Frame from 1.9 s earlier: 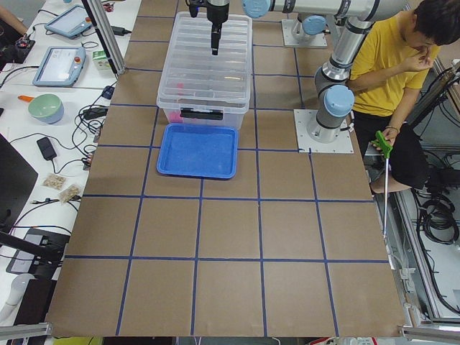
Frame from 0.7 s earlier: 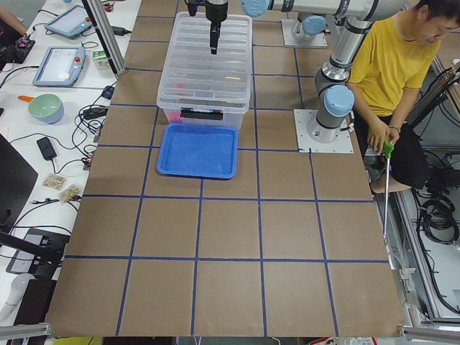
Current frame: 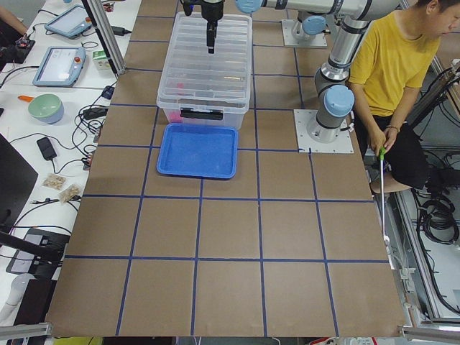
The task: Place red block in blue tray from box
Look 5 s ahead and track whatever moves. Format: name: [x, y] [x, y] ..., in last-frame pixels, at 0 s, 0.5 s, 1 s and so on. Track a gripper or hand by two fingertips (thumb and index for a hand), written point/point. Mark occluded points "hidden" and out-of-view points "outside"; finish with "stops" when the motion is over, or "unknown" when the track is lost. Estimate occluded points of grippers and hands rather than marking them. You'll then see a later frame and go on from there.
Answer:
clear plastic box lid: [207, 57] [207, 57] [207, 57] [207, 57] [207, 56] [207, 54] [208, 51] [208, 47] [208, 46] stops
green-handled reacher tool: [382, 194] [417, 146] [449, 101] hidden hidden hidden hidden hidden hidden hidden hidden
human hand on the left: [384, 144]/[379, 155] [392, 123]/[394, 130] [400, 103]/[407, 108] outside outside outside outside outside outside outside outside
human hand on the right: [385, 142]/[383, 152] [396, 122]/[394, 131] [407, 101]/[405, 109] [419, 62]/[416, 74] outside outside outside [456, 40]/[457, 52] stops
robot's right gripper: [222, 3]/outside [219, 11]/[221, 1] [219, 15]/[220, 5] [216, 17]/[218, 8] [215, 19]/[217, 10] [215, 19]/[216, 10] [216, 18]/[215, 8] [215, 15]/[215, 5] [215, 14]/[215, 4] [215, 11]/[214, 1] [215, 9]/outside

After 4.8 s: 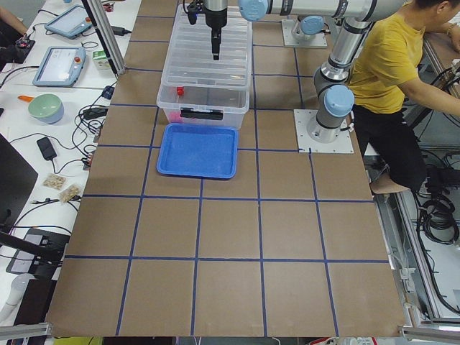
clear plastic box lid: [208, 44] [209, 39] [210, 35] [210, 32] stops
robot's left gripper: [216, 60]/[217, 46] [216, 60]/[217, 46] [216, 61]/[217, 46] [216, 61]/[217, 47] [215, 61]/[216, 47] [217, 67]/[219, 52] [216, 88]/[218, 74] [216, 96]/[218, 82] [216, 102]/[218, 88] [217, 105]/[219, 92] [217, 106]/[219, 94]
robot's right gripper: [215, 10]/outside [215, 7]/outside [216, 3]/outside outside outside outside outside outside stops

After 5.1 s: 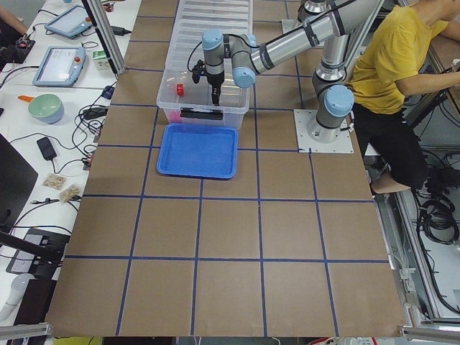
red block: hidden hidden hidden hidden hidden hidden hidden hidden hidden [208, 106] [206, 119]
human hand on the left: outside outside outside outside outside outside outside [445, 120]/[441, 132] [407, 129]/[401, 139] [387, 134]/[379, 144] [386, 136]/[379, 146]
human hand on the right: outside outside outside outside outside outside outside [426, 53]/[422, 61] [406, 94]/[400, 102] [393, 120]/[387, 128] [390, 126]/[385, 135]
robot's left gripper: [217, 107]/[219, 94] [218, 108]/[219, 95] [218, 109]/[220, 97] [219, 111]/[220, 99] [220, 115]/[221, 103] [221, 116]/[222, 104] [220, 117]/[220, 107] [219, 116]/[219, 110] [215, 111]/[215, 106] [215, 96]/[215, 91] [212, 90]/[212, 84]

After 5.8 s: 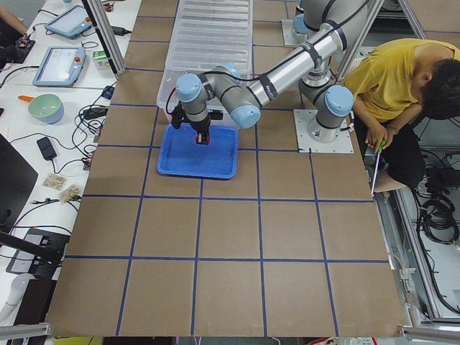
red block: [202, 139] [202, 149] [203, 154] stops
clear plastic box lid: [211, 30] [211, 30] [211, 30] [210, 31] [210, 33] [209, 39] [208, 47] [208, 52] [208, 54] stops
green-handled reacher tool: [377, 167] [378, 169] [379, 168] [380, 166] [379, 164] [377, 161] stops
robot's left gripper: [207, 143]/[208, 137] [204, 154]/[205, 147] [206, 159]/[207, 151] [200, 155]/[203, 138] [201, 119]/[204, 102] [208, 77]/[210, 63] [215, 62]/[218, 48] stops
robot's right gripper: outside outside outside outside outside [218, 5]/outside [217, 12]/[216, 3] [217, 15]/[217, 6] stops

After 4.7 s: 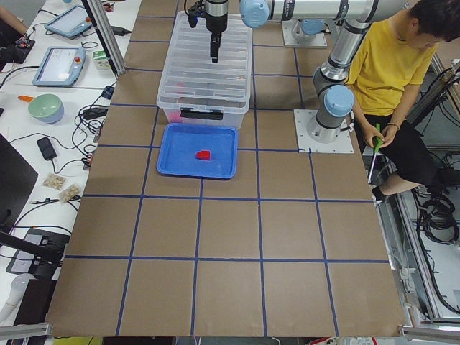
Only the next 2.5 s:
human hand on the right: [383, 134]/[379, 146] [384, 134]/[380, 146] [387, 124]/[385, 134] [396, 95]/[397, 97] [406, 66]/[409, 60] [405, 61]/[411, 51]
robot's right gripper: [217, 17]/[217, 8] [217, 18]/[216, 9] [215, 13]/[215, 4] [215, 0]/outside outside outside

